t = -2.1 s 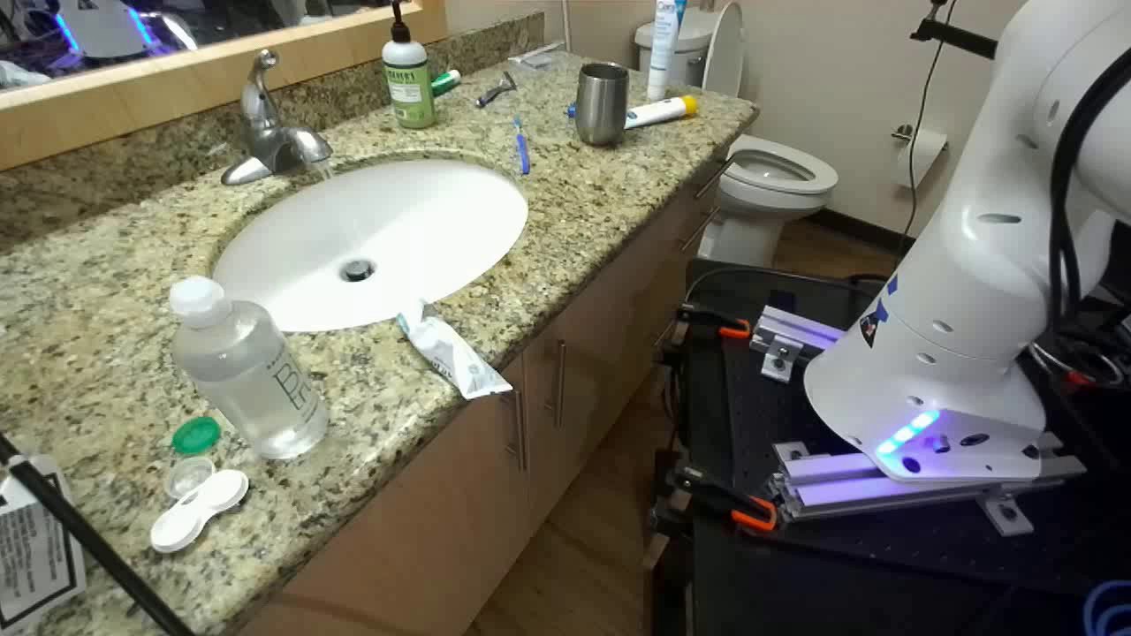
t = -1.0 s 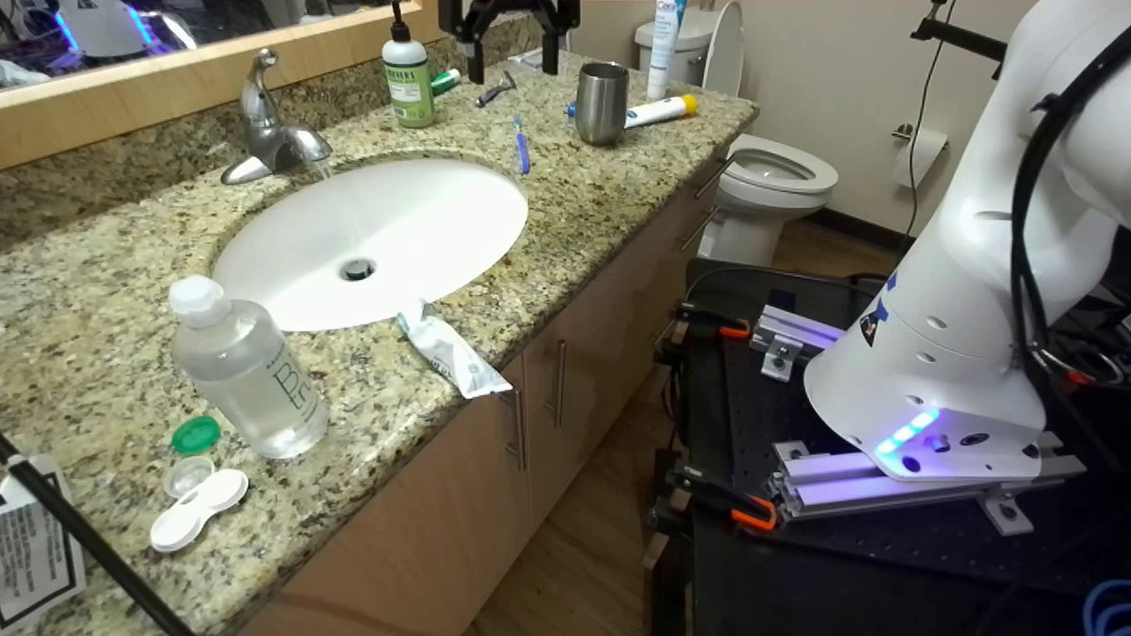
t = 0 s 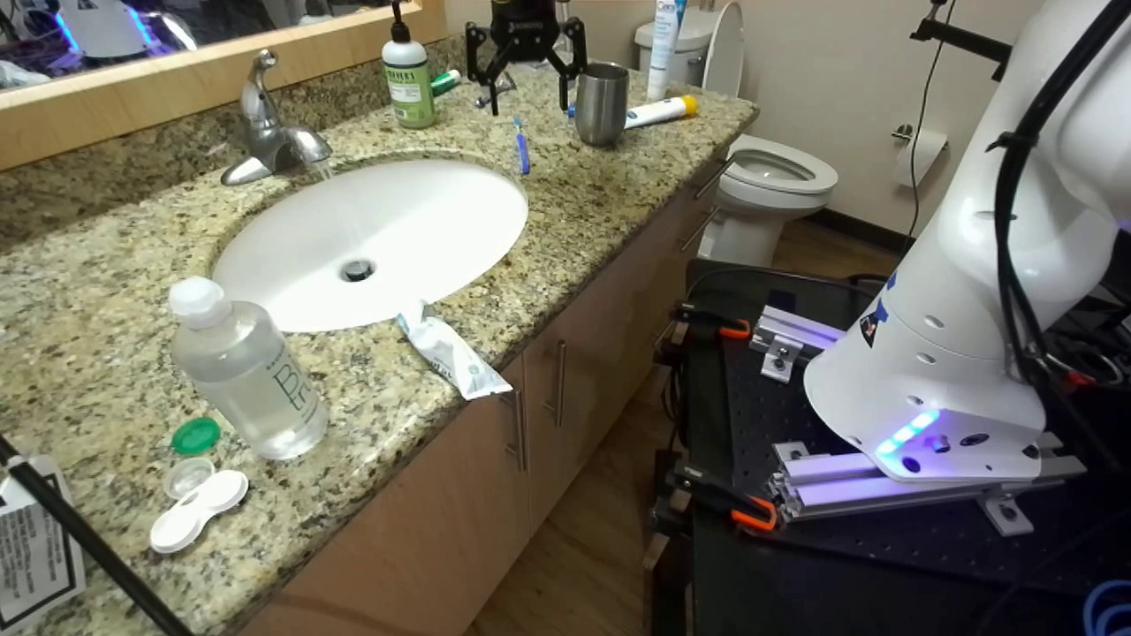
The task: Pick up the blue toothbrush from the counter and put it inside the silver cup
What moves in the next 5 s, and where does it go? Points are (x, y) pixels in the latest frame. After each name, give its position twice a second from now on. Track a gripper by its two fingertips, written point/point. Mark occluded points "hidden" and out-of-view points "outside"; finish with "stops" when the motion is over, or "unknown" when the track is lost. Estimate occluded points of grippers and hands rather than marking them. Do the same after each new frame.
gripper: (560, 108)/(498, 113) (567, 103)/(507, 106) (562, 99)/(504, 99) (574, 104)/(519, 105) (568, 108)/(513, 107) (554, 116)/(500, 112) (554, 119)/(501, 116) (543, 123)/(490, 122) (547, 133)/(493, 134) (558, 140)/(506, 141) (561, 143)/(510, 145)

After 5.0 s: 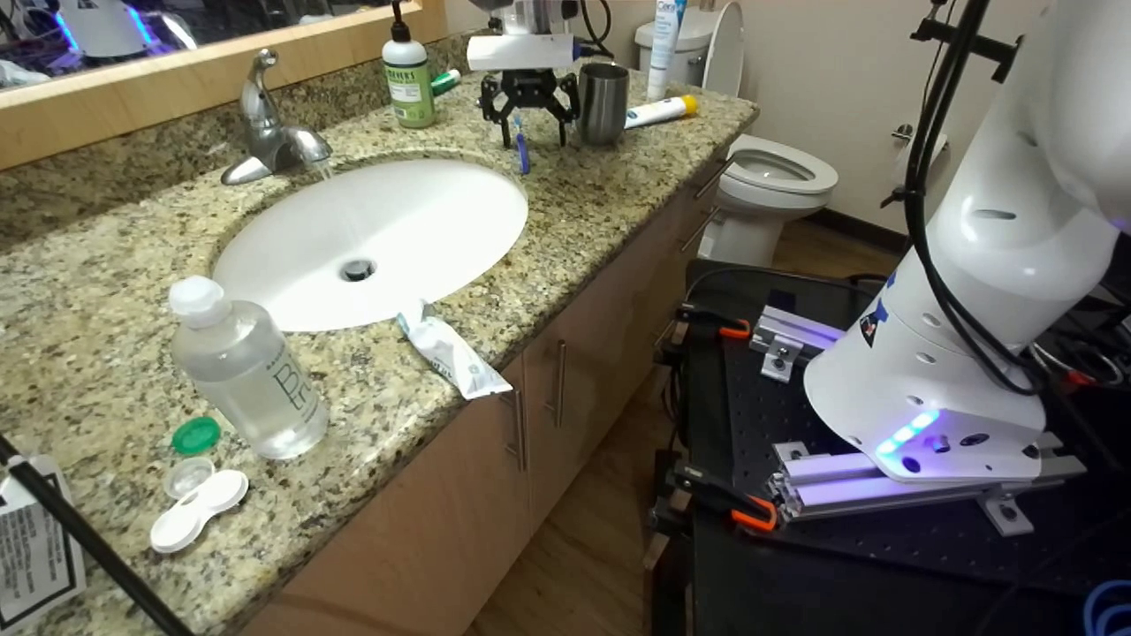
blue toothbrush: (521, 145) (526, 144) (530, 143) (543, 79) (555, 16) (634, 2) (660, 3) (647, 15) (627, 30) (606, 45) (598, 59)
gripper: (561, 143)/(510, 145) (552, 146)/(514, 146) (535, 145)/(523, 145) (501, 95)/(495, 95) outside outside outside outside outside outside outside

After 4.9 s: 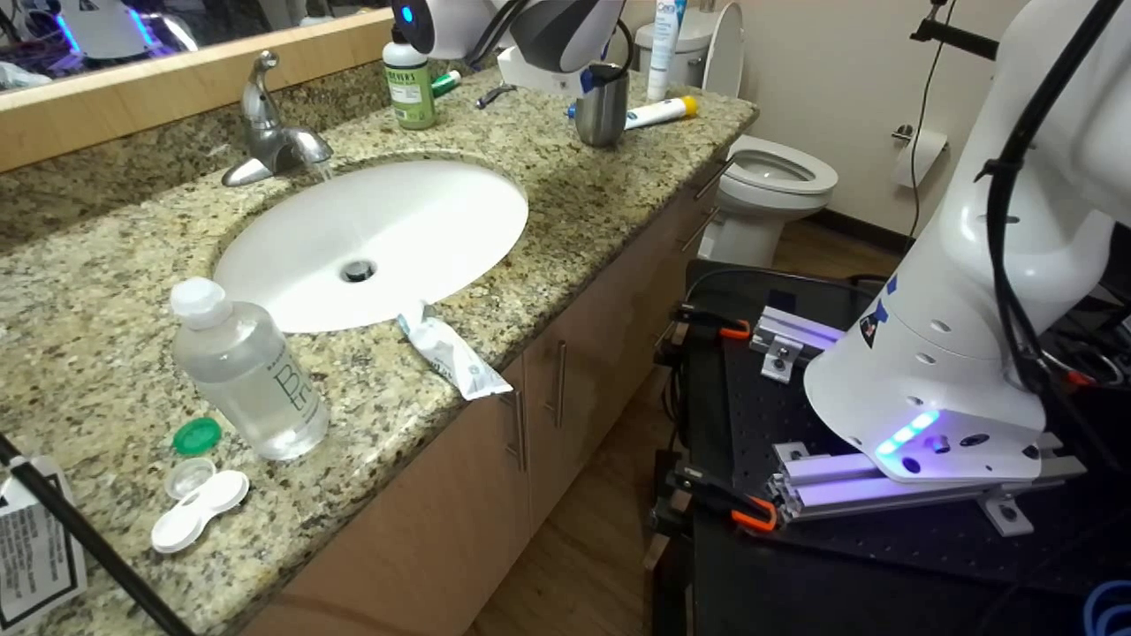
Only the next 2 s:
blue toothbrush: (597, 58) (603, 62) (605, 69) (606, 78) (606, 83)
gripper: outside outside (614, 5)/(609, 4) (622, 5)/(593, 2) (630, 3)/outside

